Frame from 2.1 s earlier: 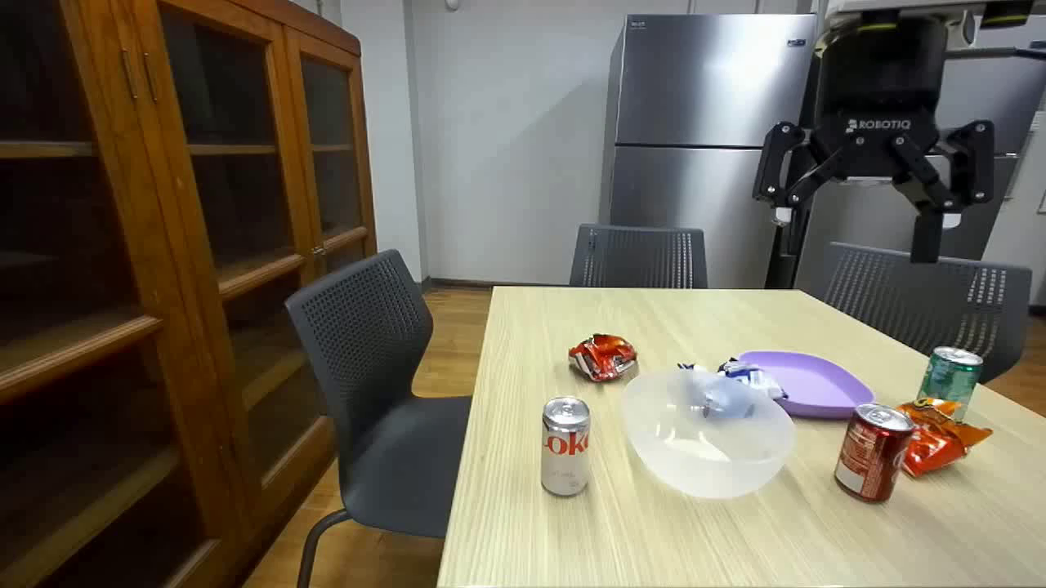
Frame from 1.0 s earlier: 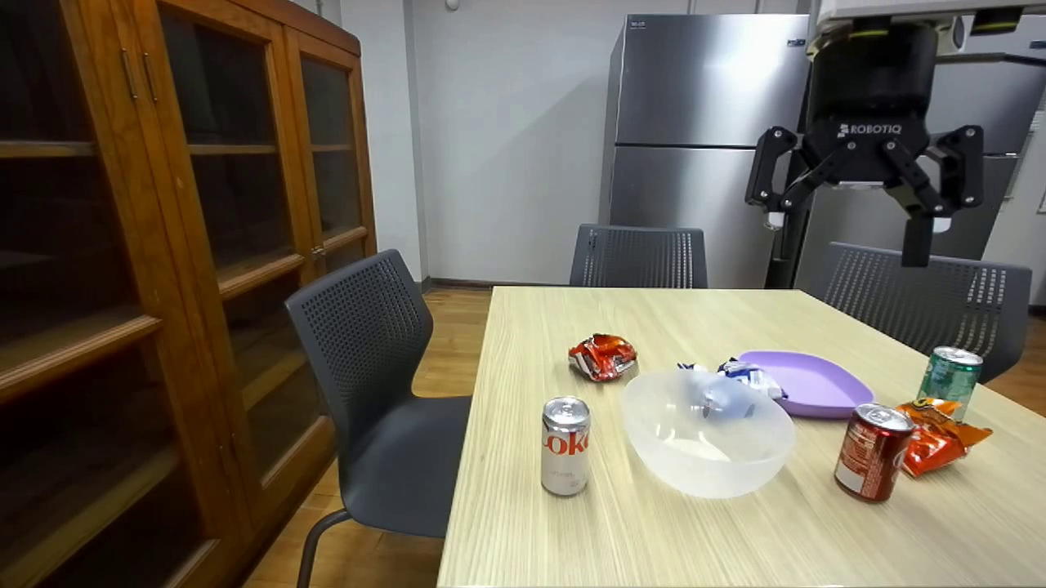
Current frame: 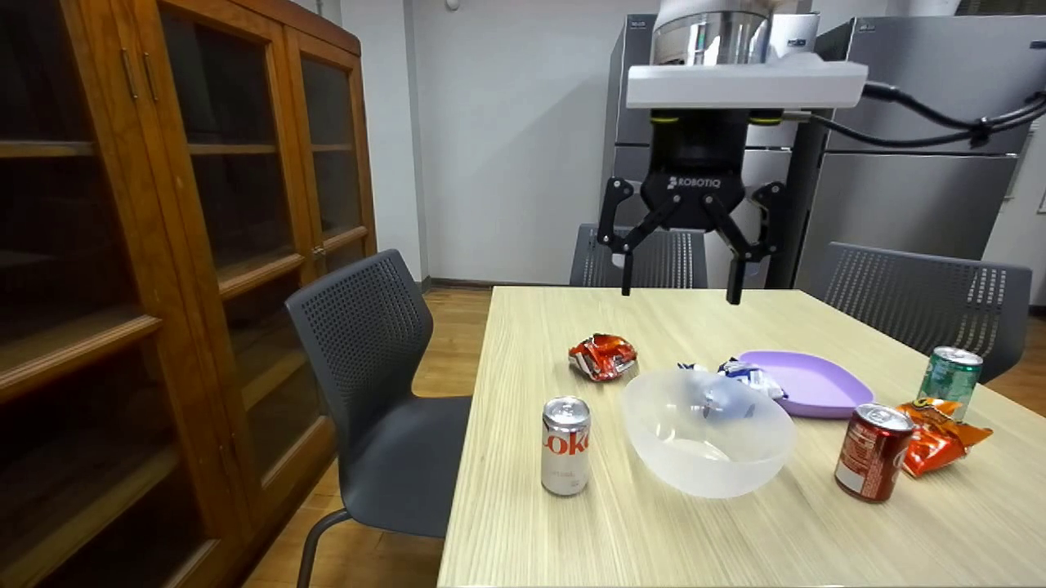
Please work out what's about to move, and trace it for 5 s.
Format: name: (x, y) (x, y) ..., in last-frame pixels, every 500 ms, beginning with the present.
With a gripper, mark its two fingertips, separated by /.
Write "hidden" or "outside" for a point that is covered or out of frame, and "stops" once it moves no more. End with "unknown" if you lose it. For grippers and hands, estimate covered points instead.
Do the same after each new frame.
silver Diet Coke can: (565, 446) (565, 446) (565, 446) (565, 446) (565, 446) (565, 446) (565, 446) (565, 445) (562, 443) (548, 387) (586, 327)
gripper: (728, 300)/(631, 294) (663, 322)/(574, 320) (615, 355)/(533, 352) (600, 376)/(525, 371) (601, 392)/(531, 387) (608, 408)/(538, 405) (609, 420)/(538, 418) (603, 426)/(533, 422) (586, 428)/(539, 425) (570, 377)/(525, 372) (601, 310)/(559, 302)

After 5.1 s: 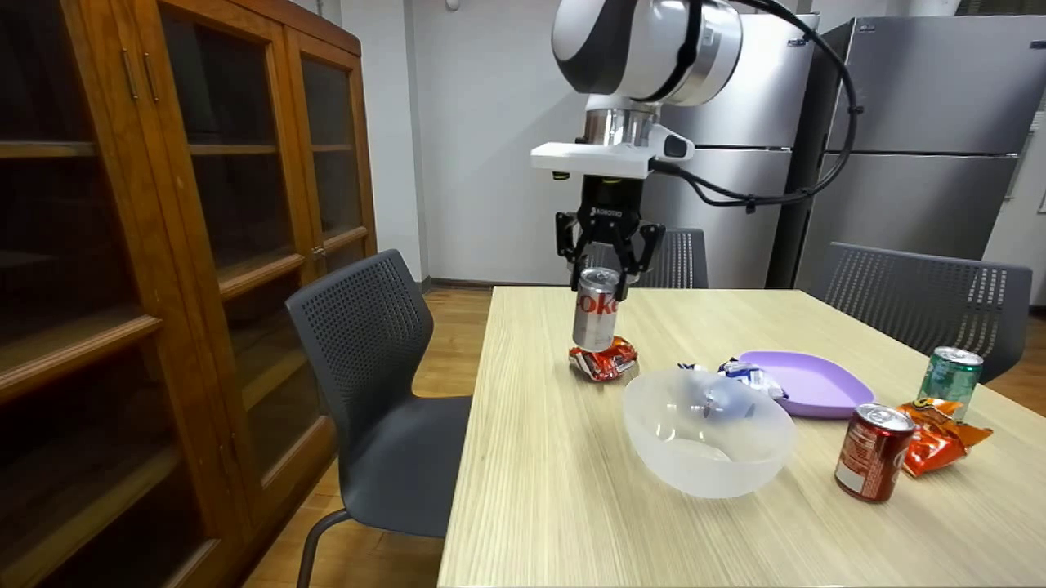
silver Diet Coke can: (597, 310) (668, 296) (734, 297) (776, 315) (785, 328) (782, 335) (777, 342) (774, 347) stops
gripper: (618, 301)/(577, 292) (692, 288)/(654, 277) (757, 291)/(721, 278) (805, 311)/(770, 297) (809, 325)/(776, 310) (801, 331)/(772, 316) (795, 337)/(767, 323) (793, 345)/(765, 330) (798, 337)/(759, 316) (778, 309)/(740, 288) (762, 304)/(720, 284)

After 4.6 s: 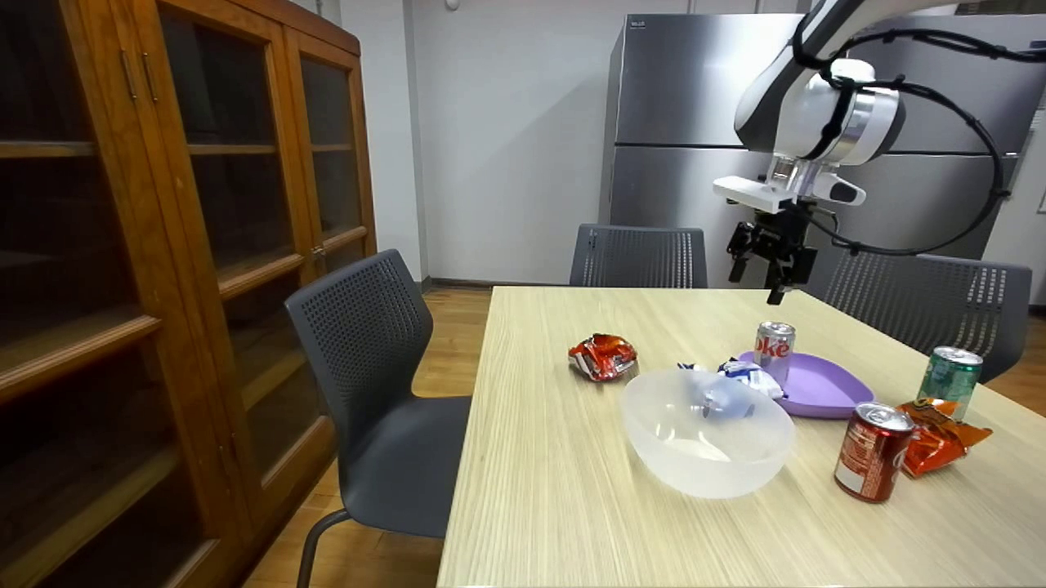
blue and white snack bag: (729, 389) (729, 389) (729, 389) (729, 389) (729, 390) (731, 391) (738, 394) (734, 387) (722, 355) (713, 324) (699, 320)
gripper: (774, 305)/(735, 284) (759, 309)/(717, 289) (756, 336)/(712, 315) (762, 362)/(719, 338) (762, 384)/(721, 358) (756, 391)/(731, 374) (746, 385)/(744, 384) (742, 380)/(742, 380) (727, 343)/(726, 342) (718, 311)/(718, 311) (707, 301)/(707, 300)

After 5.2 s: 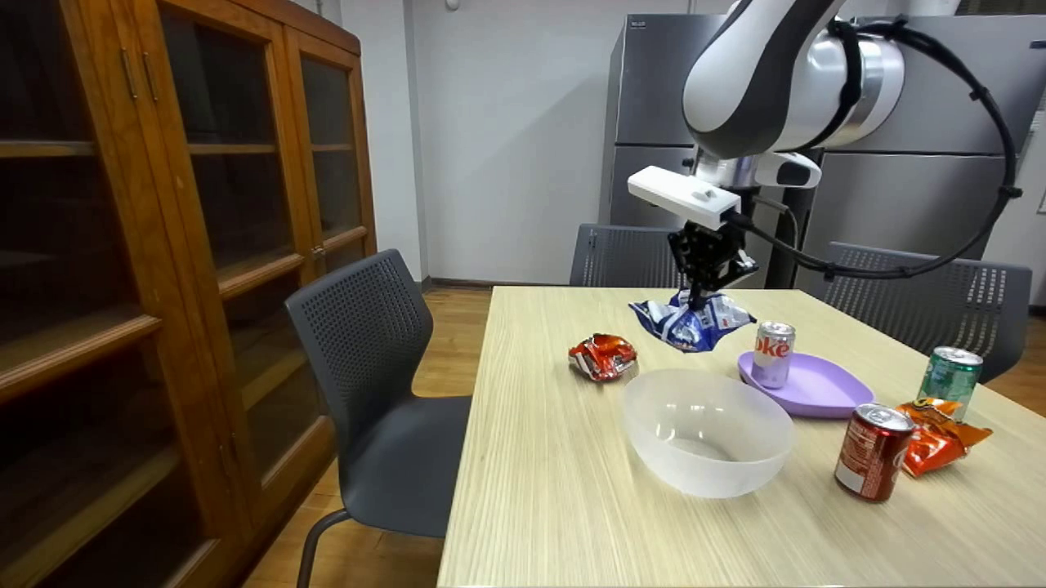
blue and white snack bag: (691, 322) (678, 359) (684, 384) (692, 408) (691, 424) (691, 435) stops
gripper: (696, 308)/(696, 307) (680, 342)/(680, 342) (688, 368)/(688, 367) (698, 392)/(698, 392) (693, 412)/(692, 412) (694, 421)/(685, 414) (690, 377)/(655, 353) (673, 334)/(630, 306) (670, 328)/(627, 301) (666, 332)/(624, 305) (650, 337)/(613, 310)

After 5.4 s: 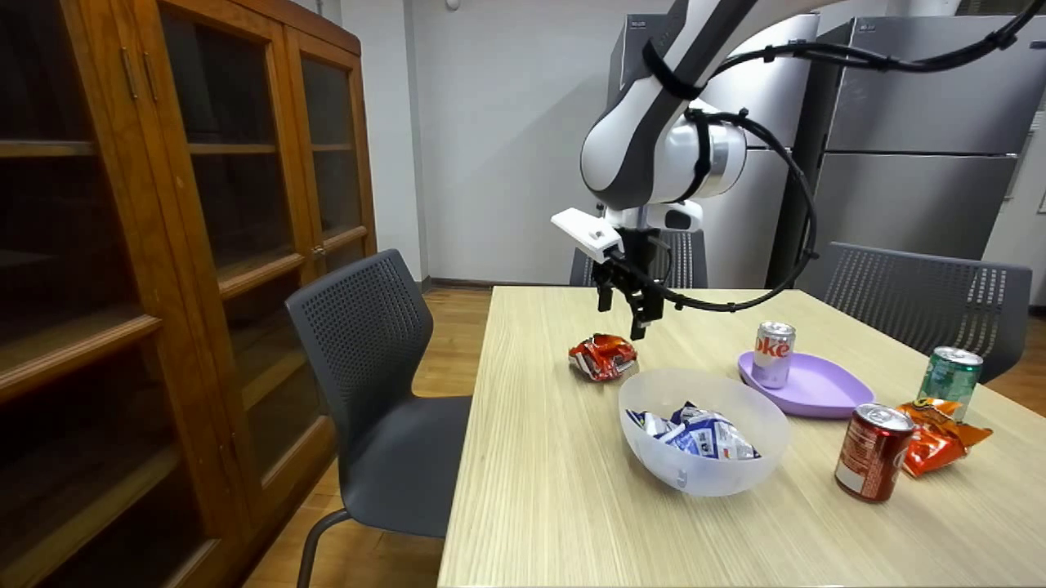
crumpled red snack bag: (603, 358) (603, 358) (603, 358) (603, 358) (601, 350) (599, 340) (601, 323) (622, 310) (654, 327) (672, 356) (681, 379)
gripper: (637, 338)/(603, 312) (622, 344)/(592, 319) (616, 348)/(588, 323) (604, 344)/(592, 333) (599, 338)/(599, 338) (594, 334)/(594, 334) (597, 304)/(597, 304) (618, 288)/(618, 288) (649, 302)/(649, 302) (669, 330)/(669, 330) (675, 351)/(674, 350)

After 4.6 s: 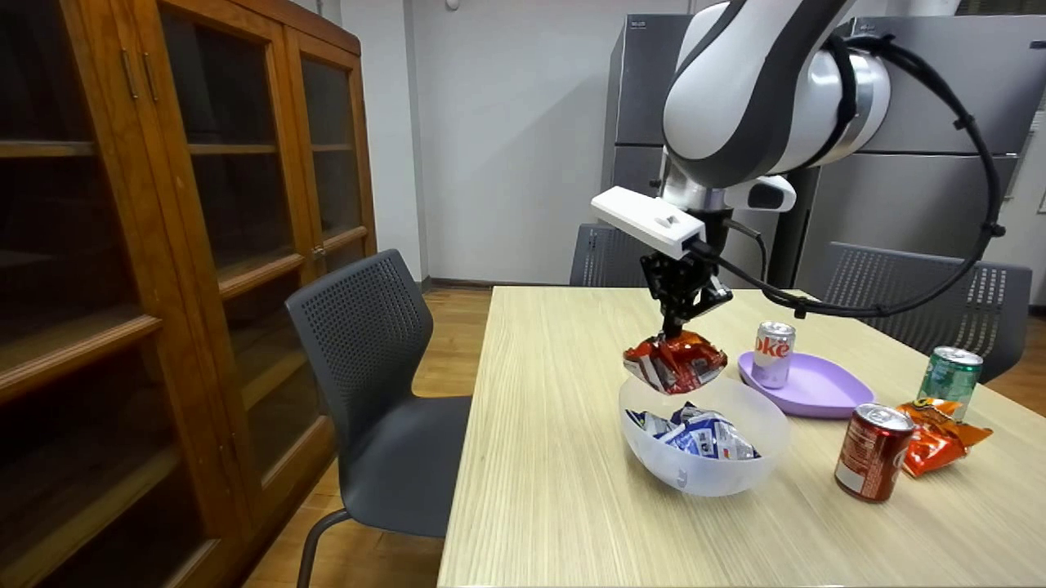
crumpled red snack bag: (675, 363) (682, 383) (684, 394) stops
gripper: (670, 335)/(670, 335) (677, 354)/(676, 354) (676, 367)/(675, 367) (666, 369)/(666, 369) (679, 370)/(657, 354) (709, 345)/(666, 314) (757, 320)/(712, 289) (815, 316)/(762, 285) (868, 347)/(803, 315) (911, 381)/(835, 345) (949, 411)/(861, 370)

